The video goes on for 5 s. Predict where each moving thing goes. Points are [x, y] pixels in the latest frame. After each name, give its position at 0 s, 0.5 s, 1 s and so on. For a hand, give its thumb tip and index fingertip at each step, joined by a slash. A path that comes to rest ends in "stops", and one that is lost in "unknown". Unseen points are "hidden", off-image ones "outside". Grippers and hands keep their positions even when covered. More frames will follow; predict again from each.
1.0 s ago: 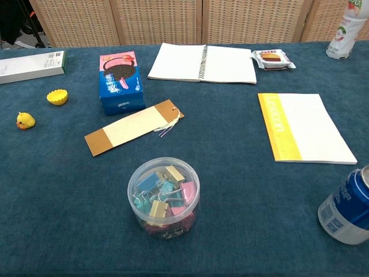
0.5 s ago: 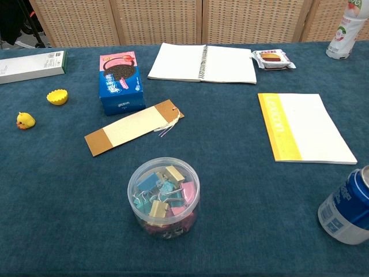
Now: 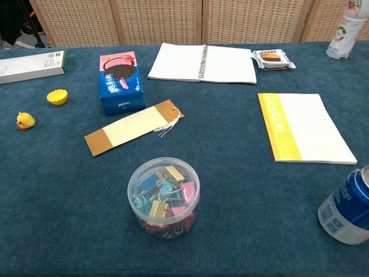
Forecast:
small yellow toy duck: [25, 121] [25, 121] [25, 121] [25, 121] [25, 121] [25, 121] [25, 121] [26, 121] [26, 121] [22, 111] [21, 87]
left robot hand: outside outside outside outside [0, 118]/[2, 99] [5, 122]/[10, 105] [16, 124]/[20, 108] [22, 125]/[25, 109] [24, 128]/[27, 113] [21, 118]/[22, 103] [21, 93]/[21, 79]

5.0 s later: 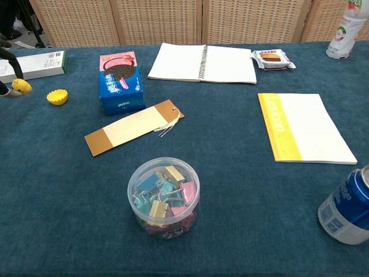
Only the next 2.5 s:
small yellow toy duck: [21, 87] [43, 88] [55, 89] [51, 96] [58, 93] [58, 93]
left robot hand: [21, 93]/[21, 79] [42, 94]/[43, 80] [54, 95]/[54, 80] [51, 103]/[52, 84] [54, 92]/[54, 68] [3, 111]/[6, 77]

